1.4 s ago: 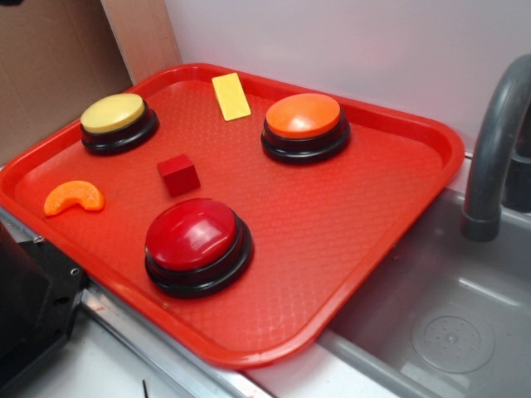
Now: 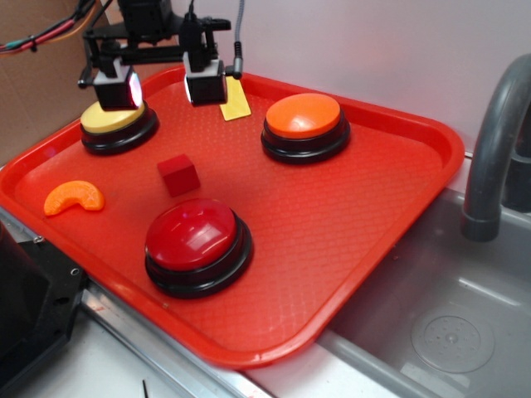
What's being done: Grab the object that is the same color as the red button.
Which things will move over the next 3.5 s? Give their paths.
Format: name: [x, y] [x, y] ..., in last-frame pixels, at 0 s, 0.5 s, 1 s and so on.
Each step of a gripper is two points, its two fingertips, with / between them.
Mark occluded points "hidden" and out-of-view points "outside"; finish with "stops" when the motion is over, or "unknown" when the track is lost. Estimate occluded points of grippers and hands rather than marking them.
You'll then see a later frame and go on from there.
red wedge block: [179, 175] [179, 175] [167, 185] [170, 187] [172, 189] [171, 190] [168, 192] [167, 160]
robot's right gripper: [135, 109]/[203, 103] [132, 154]/[193, 137] [149, 188]/[209, 170] [158, 186]/[218, 170] [150, 160]/[209, 150] [159, 195]/[216, 191] [162, 198]/[206, 200] [165, 134]/[208, 133]

